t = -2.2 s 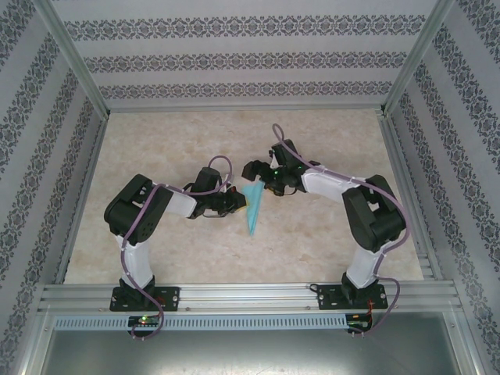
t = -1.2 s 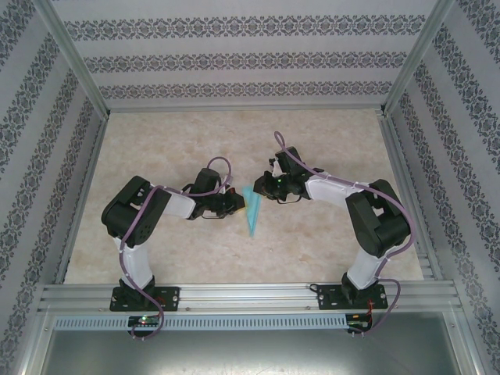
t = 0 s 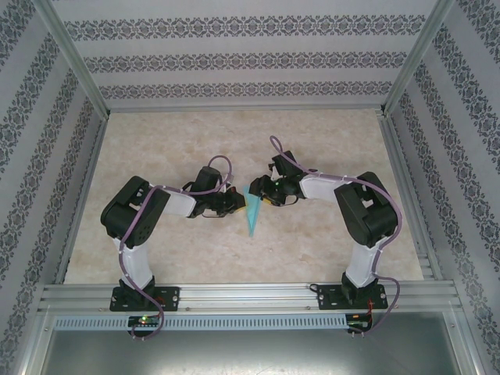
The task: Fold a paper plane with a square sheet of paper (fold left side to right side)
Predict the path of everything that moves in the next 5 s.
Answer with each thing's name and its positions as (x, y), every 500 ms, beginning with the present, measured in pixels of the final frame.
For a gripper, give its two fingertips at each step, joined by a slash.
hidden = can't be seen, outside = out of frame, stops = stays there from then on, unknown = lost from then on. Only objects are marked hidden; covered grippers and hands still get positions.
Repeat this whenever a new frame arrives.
robot's left gripper: (247, 206)/(247, 205) (248, 203)/(248, 203) (247, 204)/(247, 204) (246, 206)/(246, 206) (246, 206)/(246, 206) (246, 206)/(246, 206) (246, 206)/(246, 206) (239, 206)/(243, 204) (254, 215)/(255, 214) (256, 223)/(257, 222) (253, 226)/(254, 225)

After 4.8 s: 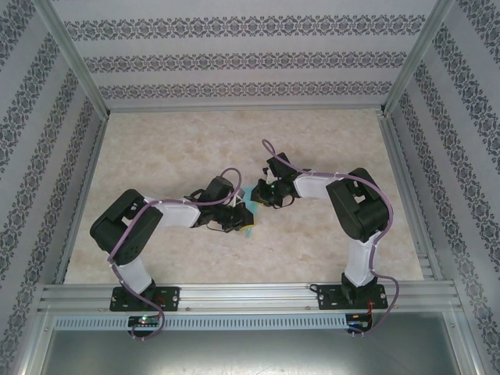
robot's left gripper: (254, 225)/(255, 225) (252, 227)/(253, 226) (251, 229)/(252, 228) (251, 233)/(252, 233) (248, 237)/(249, 236) (243, 243)/(244, 243) (255, 220)/(255, 220) (249, 232)/(249, 231) stops
robot's right gripper: (253, 201)/(255, 202) (253, 201)/(256, 202) (254, 201)/(256, 202) (254, 201)/(256, 202) (254, 202)/(256, 203) (254, 202)/(256, 203) (254, 202)/(256, 203) (254, 201)/(256, 202) (258, 194)/(259, 194) (250, 215)/(250, 215) (251, 215)/(251, 216)

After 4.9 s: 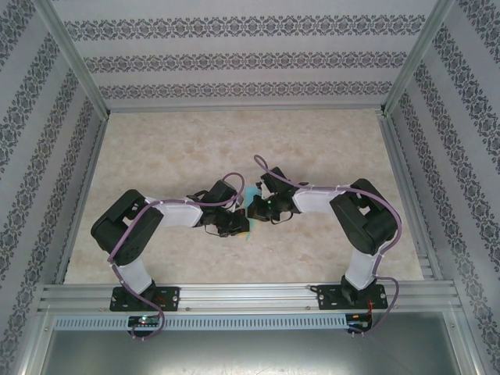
light blue paper plane: (252, 206) (252, 206) (253, 206) (253, 205) (254, 203) (255, 202) (254, 204) (253, 206) (253, 207) (234, 191) (259, 215)
robot's left gripper: (248, 232)/(249, 232) (248, 232)/(249, 232) (248, 232)/(249, 232) (248, 231)/(249, 231) (249, 229)/(249, 229) (249, 230)/(249, 229) (244, 202)/(254, 202) (198, 199)/(216, 197) (193, 199)/(211, 198) (185, 199)/(204, 197) (185, 196)/(204, 194)
robot's right gripper: (249, 217)/(250, 217) (253, 210)/(254, 211) (260, 195)/(261, 195) (264, 192)/(264, 192) (267, 185)/(268, 186) (272, 181)/(273, 182) (281, 157)/(293, 162) (253, 197)/(274, 201) (259, 207)/(262, 208) (248, 191)/(248, 191) (270, 217)/(276, 219)

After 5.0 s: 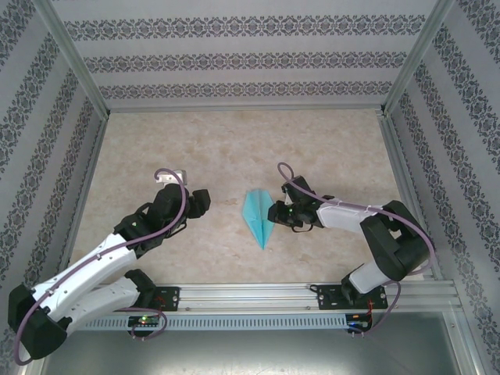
light blue paper plane: (259, 215) (258, 215) (257, 216) (257, 216) (258, 215) (261, 206) (264, 187) (267, 172) (270, 156) stops
robot's left gripper: (185, 196)/(204, 194) (186, 196)/(208, 194) (186, 195)/(208, 193) (185, 195)/(207, 193) (185, 196)/(207, 193) (184, 194)/(207, 192) (177, 187)/(207, 187) (181, 188)/(211, 189) (184, 190)/(214, 192) (186, 188)/(216, 190) (173, 182)/(202, 178)
robot's right gripper: (270, 217)/(276, 219) (260, 212)/(277, 213) (251, 231)/(266, 230) (256, 229)/(265, 228) (259, 227)/(266, 227) (263, 226)/(264, 226) (265, 179)/(265, 179) (270, 161)/(270, 161) (271, 167)/(272, 167) (269, 170)/(275, 169) (272, 163)/(285, 162)

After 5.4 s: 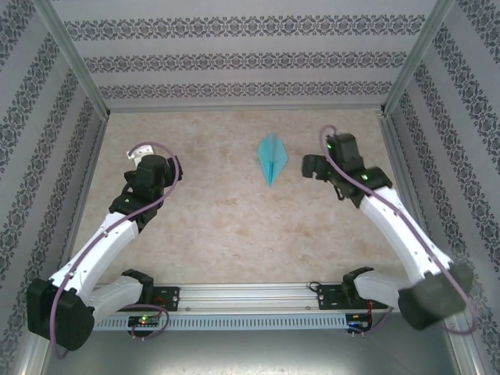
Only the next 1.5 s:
robot's left gripper: (140, 170)/(170, 161) (141, 174)/(170, 173) (141, 179)/(168, 178) (145, 178)/(172, 177)
robot's right gripper: (309, 164)/(339, 166) (334, 183)/(361, 188) (326, 172)/(352, 174) (327, 169)/(353, 171)

